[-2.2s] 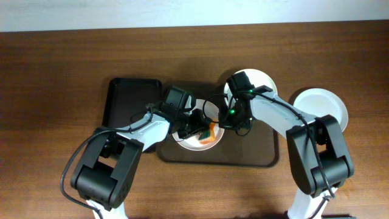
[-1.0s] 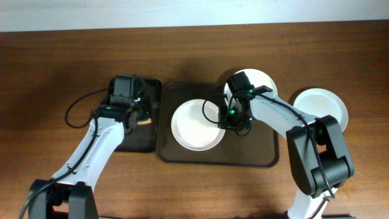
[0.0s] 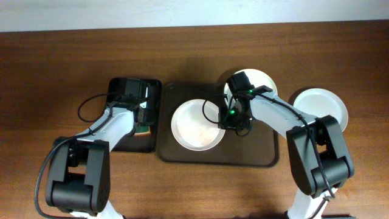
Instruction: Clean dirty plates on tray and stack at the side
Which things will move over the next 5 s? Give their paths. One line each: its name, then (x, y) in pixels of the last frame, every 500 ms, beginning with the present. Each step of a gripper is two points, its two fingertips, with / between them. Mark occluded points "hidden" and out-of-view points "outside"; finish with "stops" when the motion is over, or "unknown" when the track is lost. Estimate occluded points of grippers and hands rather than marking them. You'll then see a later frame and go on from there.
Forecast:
pinkish white plate: (198, 125) (198, 125) (198, 125) (198, 125) (206, 118) (207, 110) (206, 101) (205, 93) (235, 97) (273, 104) (311, 112)
robot's left gripper: (139, 117)/(147, 117) (134, 122)/(152, 122) (140, 123)/(147, 123) (136, 122)/(155, 122) stops
robot's right gripper: (219, 127)/(226, 128) (220, 127)/(226, 128) (219, 127)/(226, 128) (223, 129)/(223, 129) (231, 115)/(231, 115) (229, 110)/(229, 110) (231, 93)/(231, 93) (233, 90)/(233, 90) (281, 93)/(281, 93) (345, 117)/(345, 117) (335, 114)/(347, 132)

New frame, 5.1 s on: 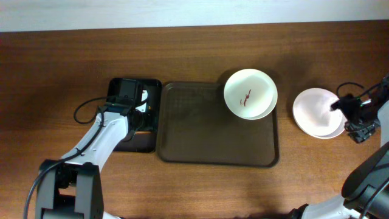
green and orange sponge: (142, 120) (142, 120) (142, 120) (142, 120) (142, 120) (142, 117) (142, 114) (139, 85) (135, 77) (132, 69) (137, 84)
cream white plate: (250, 94) (250, 94) (251, 96) (231, 105) (211, 112) stops
robot's left gripper: (135, 123)/(156, 123) (135, 123)/(156, 123) (135, 123)/(156, 123) (135, 123)/(156, 123) (135, 117)/(157, 116) (142, 122)/(147, 121) (143, 112)/(143, 112) (138, 88)/(138, 88) (132, 76)/(132, 76) (129, 71)/(129, 71) (133, 87)/(133, 87)
robot's right gripper: (328, 109)/(345, 132) (265, 103)/(287, 111) (256, 116)/(270, 122) (254, 121)/(256, 121) (232, 123)/(234, 124) stops

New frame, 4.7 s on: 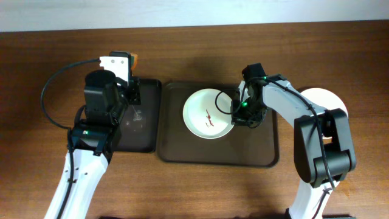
green and orange sponge: (130, 66) (141, 97) (149, 116) (180, 116) (202, 121) (209, 127) (194, 123) (169, 112) (149, 105) (146, 113) (143, 121)
cream white plate: (209, 113) (209, 113) (208, 121) (203, 122) stops
robot's left gripper: (129, 71)/(129, 71) (139, 104)/(139, 104) (153, 116)/(153, 116) (182, 114)/(182, 114) (210, 123)/(210, 123) (212, 131)/(212, 131) (202, 122)/(202, 122) (187, 112)/(187, 112) (143, 109)/(143, 109) (135, 122)/(150, 122) (144, 116)/(144, 116)
robot's right gripper: (232, 123)/(234, 124) (232, 123)/(234, 124) (233, 123)/(233, 124) (226, 124)/(226, 124) stops

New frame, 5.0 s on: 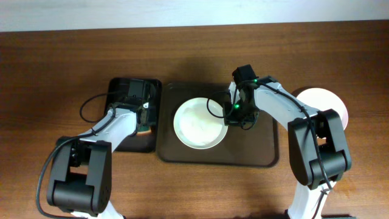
cream white plate: (201, 123) (201, 123) (201, 123) (202, 125) (214, 119) (230, 106) (253, 99) (277, 92) (304, 92) (321, 108) (321, 112)
robot's left gripper: (144, 116)/(144, 116) (137, 119)/(152, 120) (143, 126)/(143, 126) (128, 118)/(156, 120) (129, 121)/(157, 124) (129, 121)/(157, 123) (129, 121)/(157, 123) (129, 120)/(157, 122) (129, 120)/(158, 122) (129, 120)/(158, 122) (129, 115)/(157, 116)
robot's right gripper: (226, 125)/(226, 125) (226, 125)/(226, 125) (226, 125)/(227, 125) (227, 127)/(227, 127) (245, 112)/(245, 112) (252, 99)/(252, 99) (254, 89)/(254, 89) (269, 87)/(269, 87) (335, 106)/(336, 106) (335, 113)/(341, 119) (270, 106)/(295, 114)

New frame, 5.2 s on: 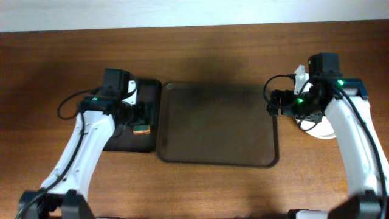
robot's left gripper: (124, 118)/(153, 116) (115, 129)/(147, 130) (105, 132)/(140, 134) (105, 132)/(140, 134) (105, 133)/(140, 134) (105, 133)/(140, 134) (105, 133)/(140, 134) (105, 133)/(140, 134) (102, 135)/(138, 136) (99, 134)/(133, 134) (105, 139)/(136, 139)
robot's right gripper: (269, 108)/(298, 113) (287, 127)/(322, 130) (287, 130)/(322, 133) (286, 128)/(320, 132) (275, 131)/(308, 126) (276, 129)/(308, 126) (272, 134)/(304, 131) stops

